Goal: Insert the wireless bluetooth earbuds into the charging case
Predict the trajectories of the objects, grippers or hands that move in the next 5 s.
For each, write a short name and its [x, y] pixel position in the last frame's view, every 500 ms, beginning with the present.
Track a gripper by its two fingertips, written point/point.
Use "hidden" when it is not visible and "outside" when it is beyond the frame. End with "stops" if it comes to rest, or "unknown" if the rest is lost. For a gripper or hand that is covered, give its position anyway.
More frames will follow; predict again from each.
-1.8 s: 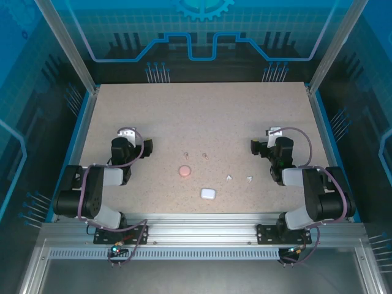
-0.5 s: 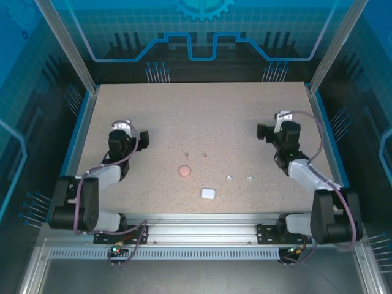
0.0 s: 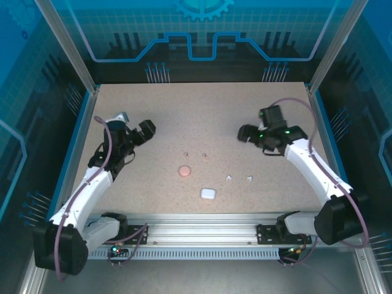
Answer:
white charging case: [208, 194] [208, 194] [208, 194] [208, 194] [208, 194] [209, 193] [214, 170] [211, 150] [206, 148] stops
robot's left gripper: [134, 135]/[150, 124] [152, 164]/[162, 148] [157, 166]/[167, 150] [157, 166]/[168, 150] [160, 166]/[170, 151] [161, 167]/[172, 152] [164, 163]/[174, 149] [183, 160]/[194, 151] [196, 156]/[206, 153] [199, 149]/[206, 146] [200, 148]/[205, 146]
robot's right gripper: [242, 135]/[260, 141] [209, 183]/[229, 186] [197, 191]/[217, 193] [202, 194]/[220, 196] [202, 194]/[218, 196] [203, 194]/[216, 196] [209, 166]/[221, 170] [206, 145]/[216, 151] [199, 144]/[209, 151] stops

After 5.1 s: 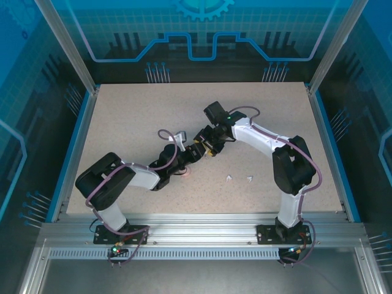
white charging case: [205, 148] [205, 148] [207, 149] [205, 144] [209, 141] [210, 140] [210, 141] [211, 141] stops
robot's left gripper: [200, 147]/[205, 145] [201, 148]/[204, 146] [203, 148]/[205, 147] [204, 146]/[206, 146] [206, 139]/[208, 139] [208, 143]/[209, 143] [208, 141]/[209, 141] [208, 141]/[210, 141] [210, 139]/[211, 139] stops
robot's right gripper: [198, 144]/[207, 152] [198, 144]/[207, 152] [197, 143]/[209, 154] [223, 124]/[239, 137] [216, 138]/[231, 138] [212, 142]/[226, 142] [221, 145]/[235, 146] [220, 142]/[227, 143] [218, 141]/[222, 142] [217, 141]/[220, 142] [218, 142]/[218, 142]

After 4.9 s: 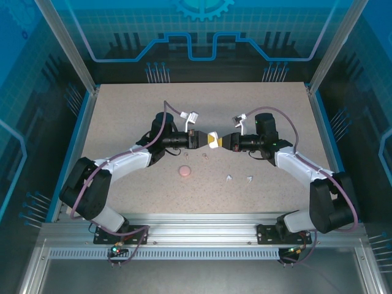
white charging case: [213, 140] [214, 138] [217, 132] [214, 135] [210, 138] [210, 138] [209, 138] [206, 135] [198, 129] [189, 122] [182, 116]
robot's left gripper: [212, 140]/[213, 140] [209, 140]/[215, 139] [197, 124]/[207, 125] [201, 136]/[207, 136] [205, 139]/[209, 139] [206, 140]/[209, 140] [207, 142]/[209, 142] [207, 144]/[208, 144] [200, 140]/[201, 141] [192, 132]/[195, 135] [181, 117]/[185, 119]
robot's right gripper: [218, 142]/[218, 142] [220, 141]/[220, 141] [224, 134]/[224, 134] [222, 136]/[222, 136] [216, 139]/[216, 139] [215, 139]/[215, 138] [214, 138]/[215, 138] [214, 136]/[220, 133] [230, 141]/[244, 142] [224, 170]/[240, 175] [223, 175]/[236, 181]

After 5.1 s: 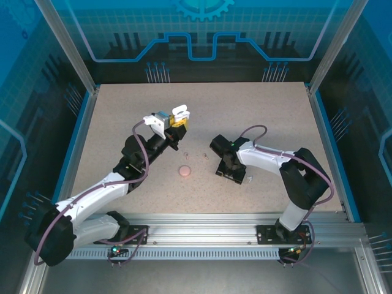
white charging case: [181, 115] [181, 115] [183, 117] [186, 118] stops
robot's left gripper: [181, 117]/[185, 119] [182, 117]/[185, 119] [184, 119]/[188, 121] [186, 121]/[190, 123] stops
robot's right gripper: [224, 175]/[235, 180] [225, 177]/[235, 181] [225, 174]/[234, 178] [225, 175]/[234, 179] [225, 175]/[233, 179] [225, 176]/[233, 179] [226, 176]/[233, 179] [226, 178]/[232, 180] [226, 176]/[231, 178] [225, 161]/[230, 163] [228, 147]/[233, 147]

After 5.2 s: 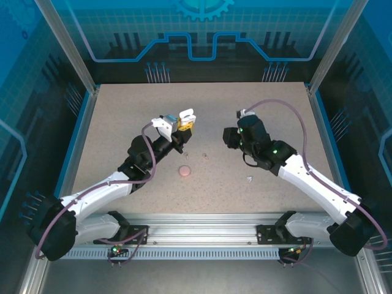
white charging case: [187, 118] [201, 117] [205, 103] [205, 97] [205, 96] [205, 96] [206, 97] [207, 98] [207, 99] [206, 99] [204, 100]
robot's left gripper: [188, 120]/[191, 123] [201, 119]/[205, 122] [205, 104]/[210, 107] [207, 98]/[211, 101] stops
robot's right gripper: [227, 131]/[232, 132] [218, 99]/[223, 99] [214, 93]/[219, 93] [212, 91]/[217, 90] [206, 93]/[210, 93] [205, 94]/[209, 93] [205, 96]/[209, 96] [206, 99]/[210, 99] [204, 99]/[211, 99] [205, 98]/[213, 98] [206, 96]/[220, 98]

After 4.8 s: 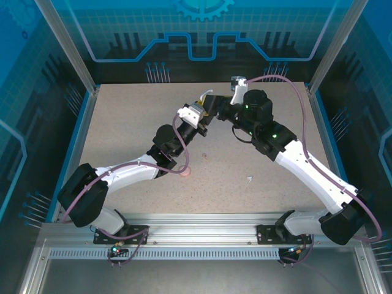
white charging case: [206, 99] [200, 102] [195, 111] [194, 118] [195, 119] [195, 120] stops
white earbud: hidden [195, 107] [193, 114] [191, 121] [192, 122] [193, 122] stops
robot's left gripper: [208, 102]/[212, 105] [201, 102]/[206, 104] [196, 114]/[200, 117] [194, 121]/[198, 125] [195, 122]/[198, 125] [196, 122]/[199, 125] stops
robot's right gripper: [206, 97]/[217, 98] [220, 93]/[236, 96] [245, 128]/[263, 135] [251, 171]/[266, 176] [246, 176]/[259, 179] [245, 175]/[257, 178] [236, 178]/[253, 184] [235, 182]/[252, 188] [233, 172]/[249, 178] [233, 166]/[248, 171] [240, 171]/[254, 178]

